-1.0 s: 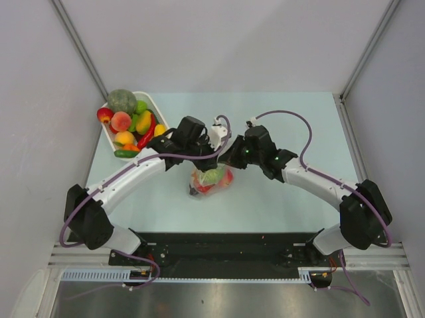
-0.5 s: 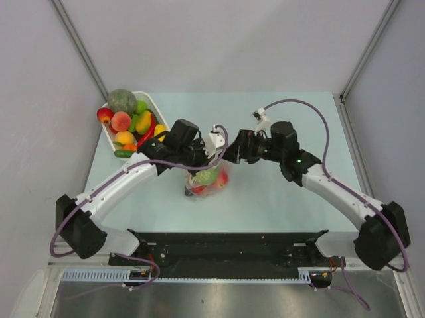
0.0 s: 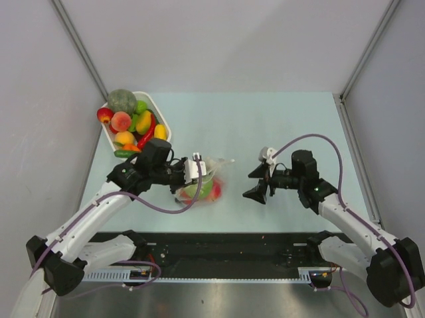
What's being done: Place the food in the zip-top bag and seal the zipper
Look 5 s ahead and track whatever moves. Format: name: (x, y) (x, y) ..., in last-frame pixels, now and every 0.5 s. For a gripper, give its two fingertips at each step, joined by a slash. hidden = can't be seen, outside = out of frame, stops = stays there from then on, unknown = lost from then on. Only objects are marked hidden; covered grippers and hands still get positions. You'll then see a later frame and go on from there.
clear zip-top bag with toy food: (203, 184) (203, 183) (203, 184) (208, 183) (206, 186) (206, 187) (210, 187) (208, 190) stops
robot's left gripper: (197, 182)/(197, 182) (198, 185)/(198, 185) (197, 188)/(197, 188) (191, 162)/(195, 182) (215, 153)/(219, 180) (226, 157)/(231, 184) (228, 166)/(231, 176) (219, 178)/(219, 178) stops
robot's right gripper: (243, 193)/(248, 176) (233, 181)/(236, 166) (228, 166)/(228, 163) (234, 168)/(234, 167) (234, 170)/(234, 170) (233, 173)/(233, 172) (235, 174)/(235, 174) (239, 188)/(242, 166) (233, 181)/(235, 169) (228, 180)/(229, 175) (227, 177)/(227, 177)

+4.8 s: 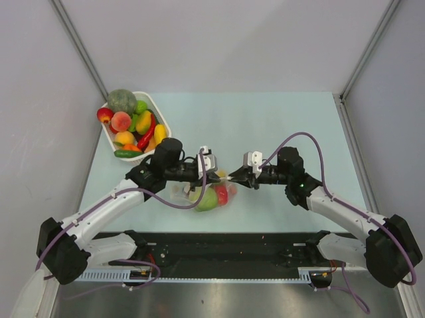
clear zip-top bag with toy food: (207, 191) (206, 192) (207, 191) (213, 186) (220, 181) (226, 178) (227, 178) (228, 179) (228, 186) (229, 177) (230, 168)
robot's left gripper: (220, 180)/(220, 180) (225, 167)/(227, 182) (229, 173)/(229, 173) (220, 170)/(220, 170) (206, 170)/(206, 170) (199, 170)/(199, 170) (189, 173)/(189, 173) (183, 174)/(183, 174) (182, 169)/(182, 169) (199, 155)/(200, 156) (186, 127)/(201, 141)
robot's right gripper: (228, 179)/(228, 176) (227, 177)/(227, 177) (228, 174)/(228, 174) (235, 167)/(235, 167) (245, 160)/(245, 160) (254, 157)/(254, 157) (257, 159)/(257, 159) (258, 159)/(258, 159) (256, 164)/(256, 164) (260, 157)/(260, 157) (262, 140)/(277, 135)

